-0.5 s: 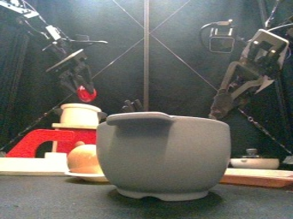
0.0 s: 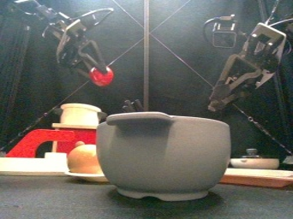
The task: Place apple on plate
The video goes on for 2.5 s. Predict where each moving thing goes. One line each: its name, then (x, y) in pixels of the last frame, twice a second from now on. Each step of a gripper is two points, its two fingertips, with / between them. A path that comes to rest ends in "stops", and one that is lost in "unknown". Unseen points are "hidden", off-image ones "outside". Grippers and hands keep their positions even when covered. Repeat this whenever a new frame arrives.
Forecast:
red apple: (101, 76) (141, 75) (186, 103) hidden hidden hidden
left gripper: (105, 73)/(94, 79) (146, 71)/(134, 80) (193, 102)/(178, 108) (206, 138)/(190, 141) (204, 149)/(189, 151) (203, 151)/(188, 152)
right gripper: (210, 107)/(212, 110) (227, 115)/(229, 118) (240, 123)/(243, 127) (244, 129)/(248, 132) stops

